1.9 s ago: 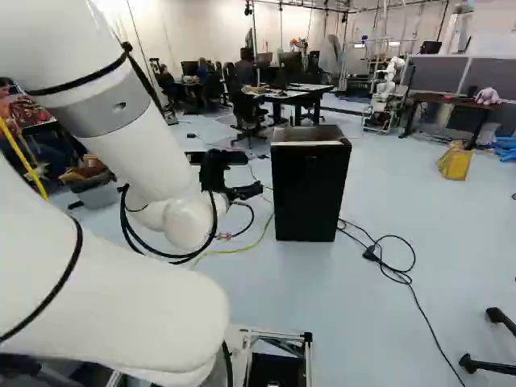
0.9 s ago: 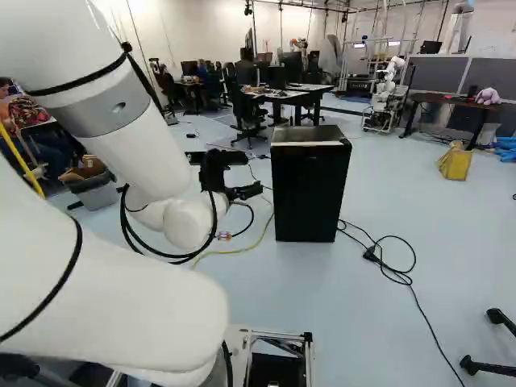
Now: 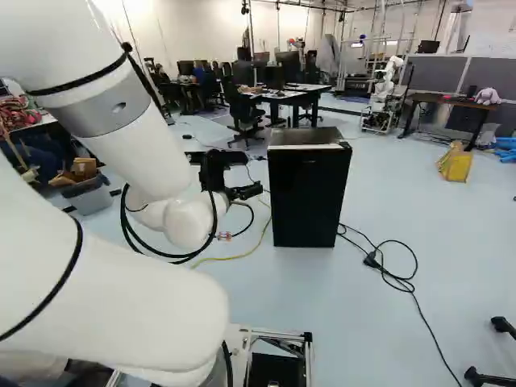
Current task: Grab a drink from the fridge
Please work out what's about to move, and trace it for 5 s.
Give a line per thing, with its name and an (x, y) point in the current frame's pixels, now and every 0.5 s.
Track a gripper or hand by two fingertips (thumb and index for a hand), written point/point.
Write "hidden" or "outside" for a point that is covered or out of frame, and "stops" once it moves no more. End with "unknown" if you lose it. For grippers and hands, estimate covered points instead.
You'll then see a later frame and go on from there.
black mini fridge door: (308, 197) (298, 198) (298, 201) (298, 205) (300, 209) (303, 213) (306, 218) (307, 222) stops

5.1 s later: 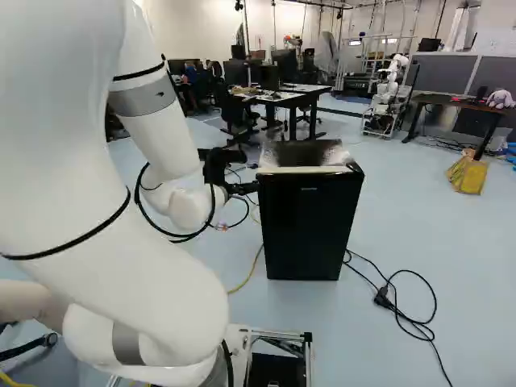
human hand on the left: outside outside outside outside outside (3, 326)/(17, 336) (12, 325)/(28, 337) (20, 325)/(37, 338) stops
human hand on the right: outside outside outside (0, 311)/(10, 320) (2, 311)/(22, 318) (6, 312)/(33, 316) (18, 313)/(44, 317) (27, 313)/(53, 318) stops
robot's right gripper: (224, 180)/(257, 183) (230, 179)/(261, 184) (237, 180)/(267, 187) (243, 183)/(271, 192) (246, 185)/(273, 194) (248, 184)/(273, 193) (246, 182)/(271, 191) (251, 181)/(274, 191) (255, 182)/(277, 193) stops

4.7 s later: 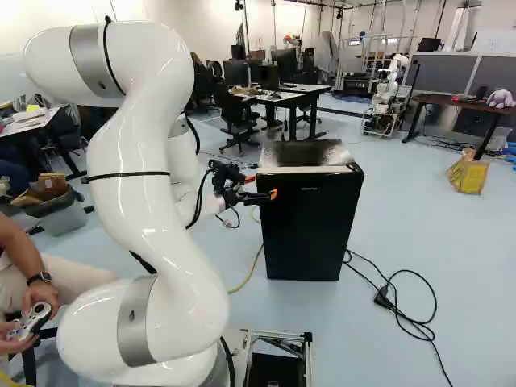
black mini fridge door: (308, 223) (308, 223) (308, 223) (308, 224) (309, 226) (309, 229) (309, 233) (309, 236) (310, 237) (311, 241) (314, 244)
robot's right gripper: (257, 180)/(279, 193) (258, 180)/(279, 192) (260, 180)/(281, 194) (262, 181)/(282, 195) (263, 182)/(283, 197) (264, 186)/(285, 201) (266, 190)/(286, 206) (268, 195)/(289, 212) (270, 200)/(291, 218) (274, 206)/(295, 225) (282, 212)/(303, 234)

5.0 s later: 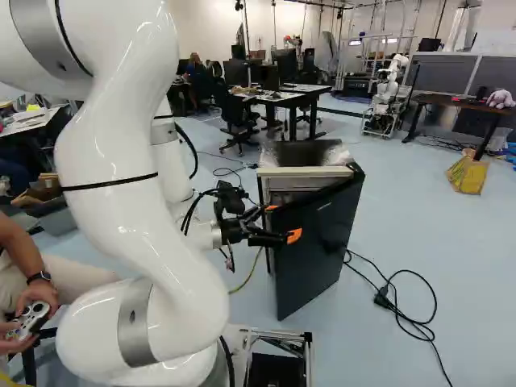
black mini fridge door: (314, 244) (318, 248) (322, 251) (328, 253) (334, 256) (341, 261) (352, 265) (365, 268) (372, 269) (376, 269) (380, 270)
robot's right gripper: (282, 212)/(303, 234) (291, 219)/(311, 244) (302, 226)/(320, 256) (315, 234)/(330, 270) (331, 239)/(341, 280) (349, 241)/(353, 285) (367, 243)/(367, 288) (387, 243)/(382, 288) (408, 243)/(399, 289) (403, 246)/(396, 293) (379, 237)/(387, 282)

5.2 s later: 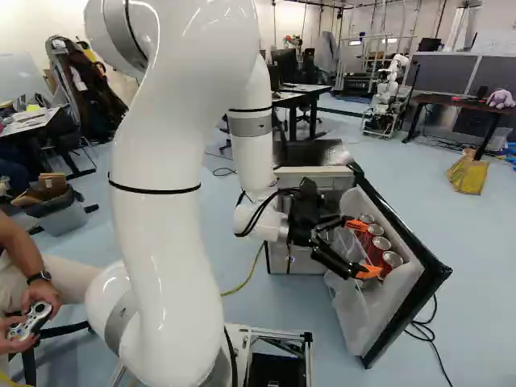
robot's right gripper: (367, 231)/(382, 273) (335, 219)/(360, 251) (314, 208)/(343, 231) (296, 203)/(327, 219) (291, 208)/(321, 222) (295, 212)/(324, 227) (302, 213)/(331, 229) (309, 214)/(338, 232) (315, 213)/(344, 233) (320, 210)/(348, 231) (323, 207)/(350, 230)

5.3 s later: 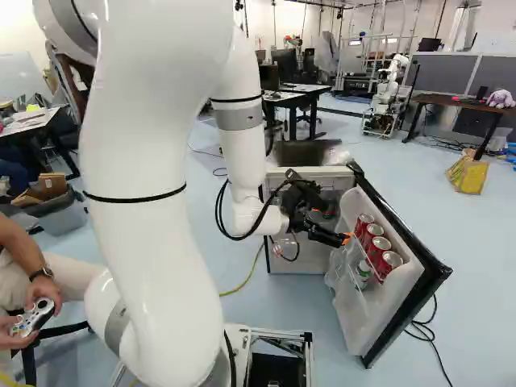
human hand on the right: (29, 307)/(56, 314) (33, 308)/(56, 314) (28, 310)/(56, 314) (28, 311)/(57, 314) (27, 311)/(57, 314) (33, 309)/(57, 315) (42, 305)/(57, 316) (34, 309)/(57, 315) (33, 311)/(58, 315) (35, 309)/(58, 316) (41, 305)/(58, 317)
robot's right gripper: (328, 211)/(353, 238) (329, 216)/(350, 249) (322, 212)/(342, 243) (332, 209)/(349, 241) (338, 208)/(353, 241) (343, 204)/(358, 236) (345, 202)/(361, 232) (343, 204)/(363, 230) (342, 206)/(361, 233) (343, 208)/(361, 236) (346, 209)/(363, 235)

